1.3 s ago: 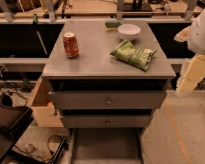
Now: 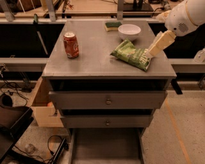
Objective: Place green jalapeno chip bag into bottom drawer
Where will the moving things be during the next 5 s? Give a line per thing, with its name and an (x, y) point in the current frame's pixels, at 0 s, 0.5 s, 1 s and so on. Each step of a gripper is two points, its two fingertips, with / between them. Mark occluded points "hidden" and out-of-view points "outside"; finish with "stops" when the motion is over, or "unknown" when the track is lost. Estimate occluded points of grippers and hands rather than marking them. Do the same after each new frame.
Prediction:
green jalapeno chip bag: (133, 55) (133, 55) (132, 55) (130, 55) (130, 54) (132, 55) (137, 58) (150, 89) (160, 123) (156, 126) (151, 125)
robot gripper: (148, 56)/(157, 18) (142, 57)/(153, 26) (134, 60)/(144, 38) (129, 62)/(135, 48) (130, 59)/(134, 50) (132, 58)/(136, 51) (138, 61)/(143, 52) (153, 92)/(157, 81) (161, 126)/(165, 115) (157, 128)/(161, 117) (152, 127)/(156, 117)

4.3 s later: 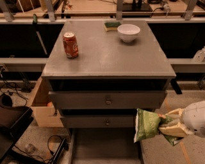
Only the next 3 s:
green jalapeno chip bag: (158, 126) (152, 125) (135, 130) (126, 142) (121, 148) (118, 150) (117, 151)
robot gripper: (159, 128)/(163, 118) (154, 127)/(158, 117) (136, 132)/(140, 123) (127, 144)/(131, 136) (121, 149)/(125, 142) (118, 152)/(122, 144) (118, 153)/(121, 145)

